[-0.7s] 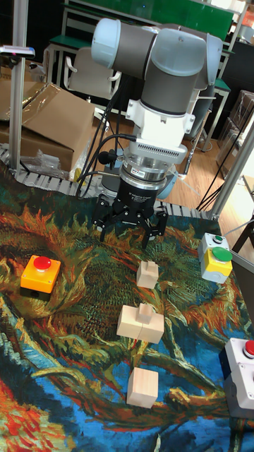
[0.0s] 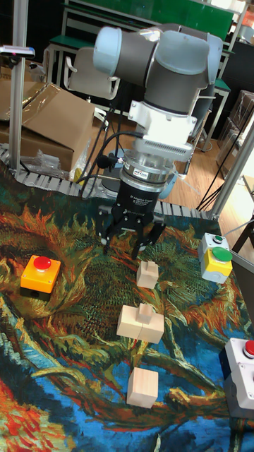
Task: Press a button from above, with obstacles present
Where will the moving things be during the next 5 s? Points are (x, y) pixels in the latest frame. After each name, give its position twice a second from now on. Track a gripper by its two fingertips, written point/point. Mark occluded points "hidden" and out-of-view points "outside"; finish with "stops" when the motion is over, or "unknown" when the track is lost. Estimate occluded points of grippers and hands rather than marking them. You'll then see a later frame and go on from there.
black two-finger gripper: (105, 254)/(134, 259) (113, 266)/(124, 268) (114, 266)/(118, 267) (109, 260)/(113, 261) (100, 256)/(107, 257) (93, 254)/(102, 256) (87, 253)/(97, 255) (87, 257)/(94, 258) (80, 251)/(87, 252) (73, 245)/(79, 246) (66, 245)/(72, 246)

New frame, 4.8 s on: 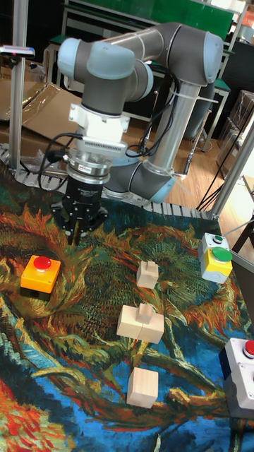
black two-finger gripper: (70, 244)/(77, 245) (60, 246)/(66, 247) (50, 249)/(56, 250) (47, 256)/(51, 257) (46, 262)/(49, 263) (45, 263)/(48, 264) (43, 264)/(46, 265) (43, 261)/(47, 262) (45, 257)/(48, 257) (47, 255)/(51, 255) (54, 257)/(57, 258)

